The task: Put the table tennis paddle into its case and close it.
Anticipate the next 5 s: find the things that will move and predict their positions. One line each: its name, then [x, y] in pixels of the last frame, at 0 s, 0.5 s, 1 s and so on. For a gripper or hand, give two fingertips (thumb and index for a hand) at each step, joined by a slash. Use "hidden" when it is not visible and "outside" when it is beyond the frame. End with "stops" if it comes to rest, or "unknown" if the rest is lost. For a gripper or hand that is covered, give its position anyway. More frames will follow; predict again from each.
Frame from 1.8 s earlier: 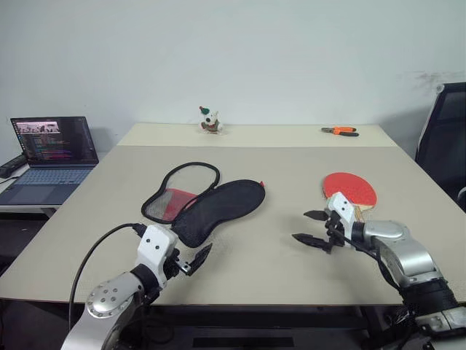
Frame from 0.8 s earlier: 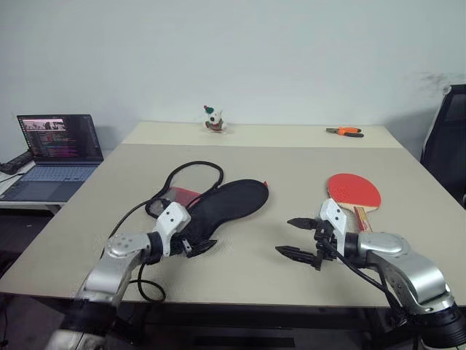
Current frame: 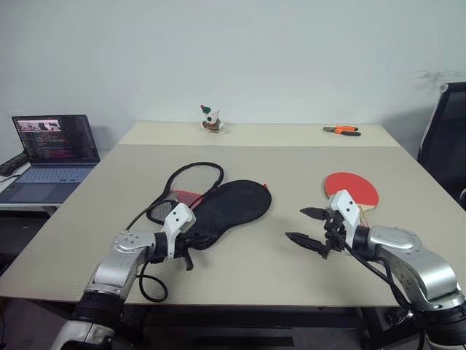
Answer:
red and black paddle case: [208, 203] [208, 203] [206, 204] [205, 204] [205, 203] [233, 195] [253, 193] [253, 195] [253, 194] [251, 192] [254, 198]
left gripper: [218, 238]/[214, 234] [269, 218]/[265, 215] [241, 240]/[227, 224] [224, 245]/[211, 230] [218, 238]/[212, 231] [248, 222]/[245, 219] [274, 225]/[264, 215] [238, 226]/[225, 212] [211, 221]/[199, 207] stops
right gripper: [285, 233]/[299, 211] [291, 226]/[305, 203] [293, 229]/[308, 207] [290, 232]/[304, 209] [281, 237]/[293, 211] [282, 238]/[292, 212] [287, 235]/[297, 209] [276, 231]/[292, 217] [256, 223]/[270, 217] [247, 214]/[254, 209] [269, 217]/[272, 213]

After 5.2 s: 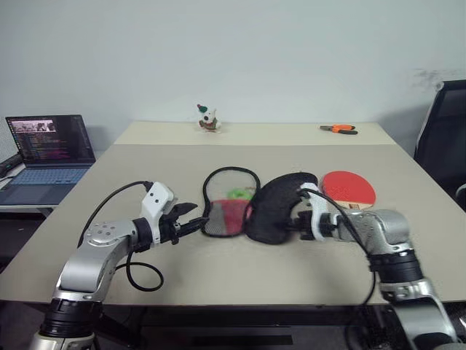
red table tennis paddle: [351, 198] [351, 198] [351, 198] [351, 198] [351, 198] [349, 196] [349, 193] [328, 158] [286, 190] [289, 192] [289, 195]
left gripper: [210, 219]/[198, 206] [210, 211]/[197, 198] [221, 212]/[214, 196] [226, 212]/[218, 197] [233, 215]/[226, 199] [234, 215]/[228, 198] [233, 215]/[227, 199] [224, 218]/[216, 203] [222, 219]/[214, 203] [222, 219]/[214, 203] [218, 220]/[210, 206]
right gripper: [285, 225]/[288, 221] [298, 223]/[300, 219] [299, 227]/[301, 222] [315, 213]/[318, 209] [336, 204]/[347, 198] [340, 208]/[358, 201] [346, 208]/[357, 204] [327, 178]/[336, 175] [287, 211]/[296, 208] [289, 212]/[298, 209] [283, 202]/[301, 193]

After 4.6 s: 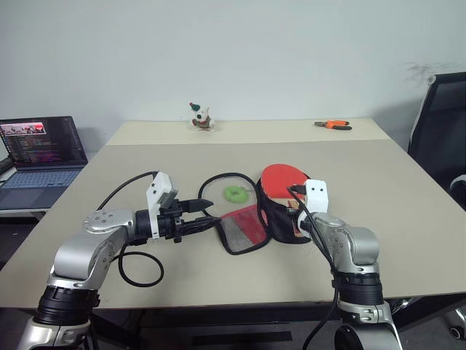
red and black paddle case: [261, 211] [261, 211] [261, 211] [261, 211] [267, 208] [293, 206] [289, 206] [288, 206] [285, 205] [276, 208] [263, 226]
red table tennis paddle: [288, 192] [289, 196] [289, 199] [289, 199] [296, 200] [295, 200] [291, 199] [290, 199] [286, 199] [276, 203] [263, 219]
green ring zipper pull: [238, 195] [238, 195] [238, 195] [238, 195] [242, 194] [242, 194] [238, 195] [238, 195] [234, 195] [227, 198] [218, 201]
left gripper: [222, 219]/[214, 203] [217, 221]/[208, 206] [211, 222]/[203, 210] [201, 217]/[198, 215] [229, 208]/[227, 205] [294, 157]/[291, 155] [248, 195]/[245, 192] [226, 206]/[224, 203] [222, 206]/[220, 203] [218, 213]/[215, 210] [213, 236]/[211, 233]
right gripper: [288, 212]/[298, 209] [282, 200]/[302, 189] [280, 193]/[305, 175] [289, 207]/[301, 182] [290, 206]/[301, 182] [314, 203]/[328, 182] [314, 203]/[335, 194] [299, 213]/[315, 208] [294, 213]/[299, 210] [283, 219]/[286, 216] [270, 236]/[273, 233]

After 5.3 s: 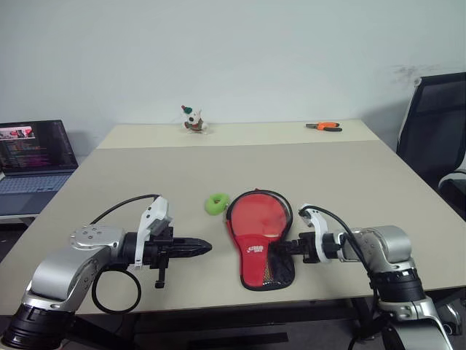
red and black paddle case: [261, 238] [265, 245] [268, 249] [273, 249] [273, 249] [272, 249] [272, 249] [272, 249] [272, 251] [275, 254] [274, 255]
red table tennis paddle: [261, 231] [264, 237] [268, 240] [273, 240] [272, 241] [271, 241] [271, 241] [271, 241] [270, 243] [274, 246] [273, 247]
green ring zipper pull: [217, 203] [220, 205] [222, 206] [228, 205] [228, 204] [228, 203] [229, 199] [231, 191] [248, 180] [279, 193] [287, 200]
white handheld controller: hidden hidden hidden hidden hidden hidden hidden hidden hidden [18, 146] [11, 153]
left gripper: [213, 248]/[210, 245] [214, 250]/[212, 247] [215, 247]/[212, 243] [214, 225]/[205, 216] [223, 210]/[208, 199] [231, 210]/[216, 199] [229, 207]/[221, 200] [229, 197]/[225, 192] [245, 187]/[242, 183] [277, 195]/[275, 190] [285, 198]/[285, 195]
right gripper: [269, 248]/[272, 244] [274, 255]/[277, 251] [275, 255]/[280, 250] [267, 241]/[281, 229] [263, 239]/[281, 222] [264, 243]/[281, 224] [259, 244]/[277, 225] [256, 247]/[273, 226] [252, 254]/[269, 233] [254, 266]/[271, 246] [252, 266]/[269, 246]
human hand: outside outside outside outside outside outside outside outside outside [23, 134]/[40, 143] [13, 140]/[35, 147]

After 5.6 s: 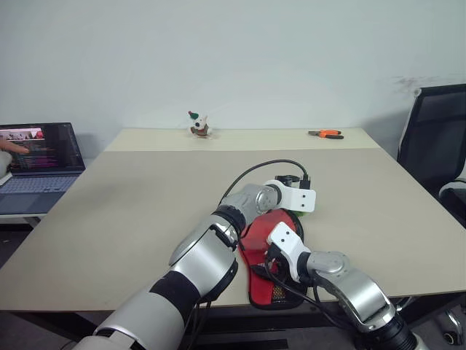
red and black paddle case: [273, 256] [274, 254] [276, 252] [273, 252] [273, 252] [273, 252] [273, 252] [274, 252] [277, 252] [281, 253] [284, 254]
red table tennis paddle: [272, 249] [273, 246] [276, 244] [273, 244] [273, 244] [273, 244] [273, 244] [274, 244] [277, 244] [280, 245] [282, 247]
green ring zipper pull: [297, 207] [296, 207] [299, 209] [294, 207] [294, 207] [294, 207] [297, 203] [301, 200] [314, 219] [341, 262] [349, 303]
left gripper: [296, 203]/[298, 200] [268, 190]/[265, 183] [238, 174]/[226, 164] [271, 198]/[261, 187] [277, 236]/[272, 222] [282, 244]/[276, 222] [281, 244]/[275, 221] [282, 244]/[275, 220] [285, 244]/[277, 221] [289, 245]/[280, 221] [292, 245]/[282, 222]
right gripper: [250, 266]/[267, 246] [249, 258]/[266, 238] [250, 250]/[267, 230] [280, 211]/[298, 195] [286, 211]/[306, 195] [282, 214]/[300, 199] [285, 209]/[296, 197] [300, 205]/[304, 197] [315, 224]/[320, 217] [341, 271]/[349, 263] [350, 313]/[358, 305]

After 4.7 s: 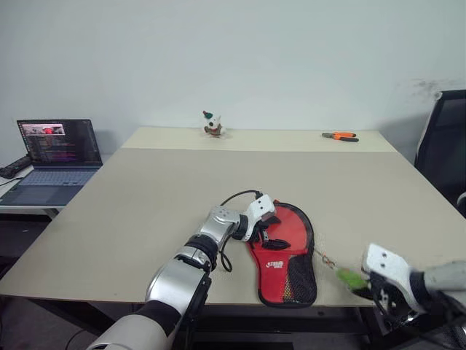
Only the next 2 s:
green ring zipper pull: [352, 279] [344, 318] [332, 347] [312, 329] [315, 331]
right gripper: [352, 290]/[360, 281] [345, 326]/[353, 320] [335, 349]/[339, 347] [319, 345]/[318, 324] [314, 319]/[311, 291]

